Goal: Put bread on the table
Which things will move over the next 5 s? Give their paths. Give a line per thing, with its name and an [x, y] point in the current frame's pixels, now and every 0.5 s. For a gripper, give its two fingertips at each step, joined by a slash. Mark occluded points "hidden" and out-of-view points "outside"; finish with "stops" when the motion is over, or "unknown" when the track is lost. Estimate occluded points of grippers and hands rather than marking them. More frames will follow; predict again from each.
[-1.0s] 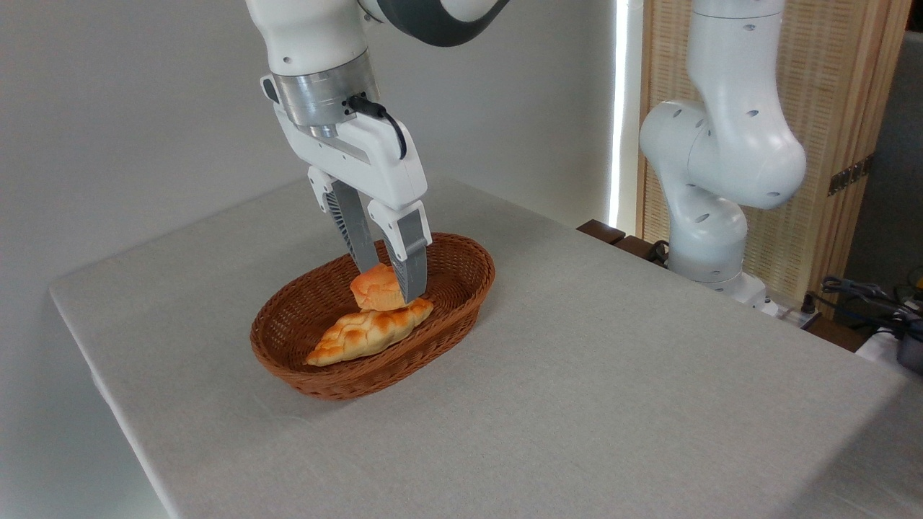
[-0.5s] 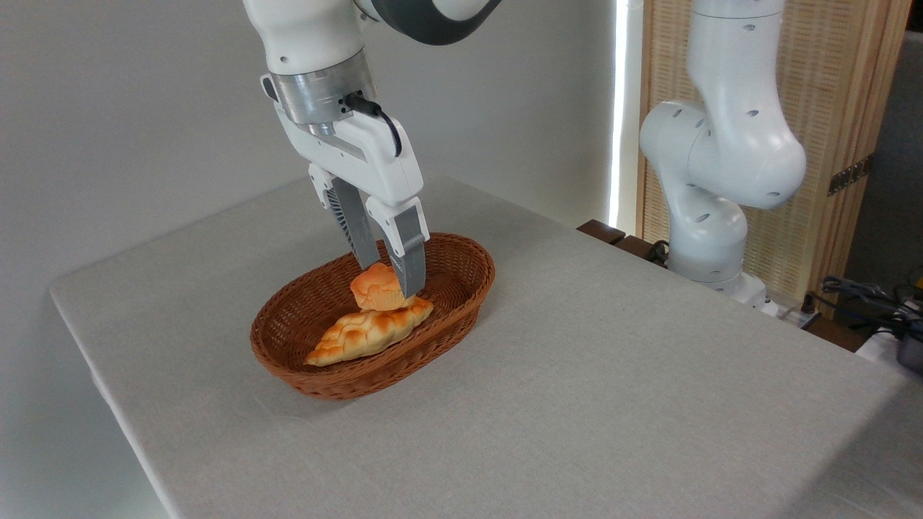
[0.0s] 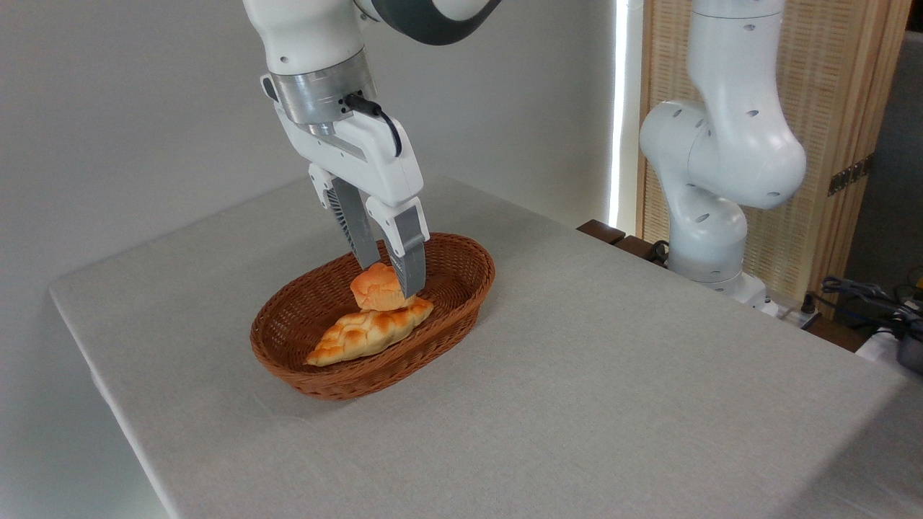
robot gripper: [412, 296]/[372, 271] [412, 296]/[372, 271] [412, 296]/[372, 271] [412, 296]/[372, 272] [412, 298]/[371, 273] [397, 290]/[360, 264] [394, 289]/[365, 265] [396, 300]/[373, 275] [391, 311]/[371, 285] [384, 310]/[368, 287] [384, 316]/[365, 294]

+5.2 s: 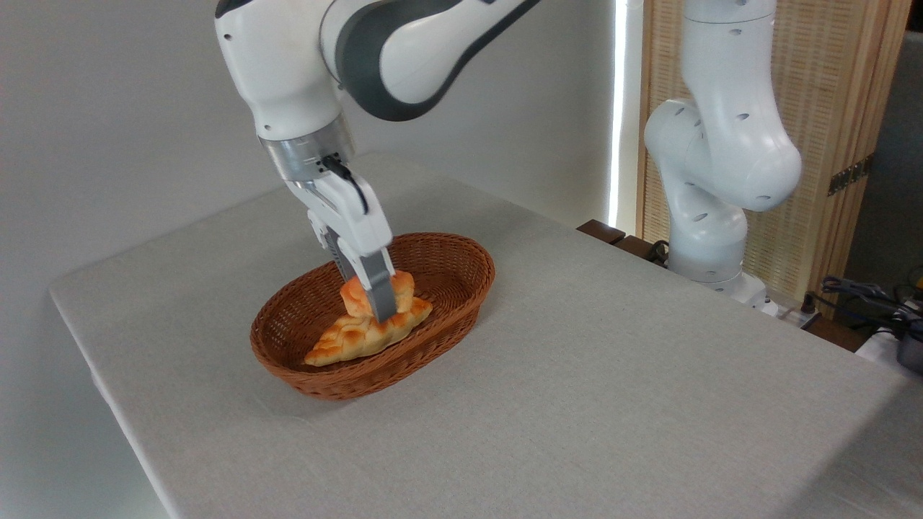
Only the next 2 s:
round orange bread bun: [378, 294] [417, 336] [436, 373] [436, 402] [434, 405]
robot gripper: [385, 320]/[363, 297] [430, 366]/[397, 336] [452, 388]/[414, 354] [451, 386]/[408, 349] [422, 325]/[380, 289]

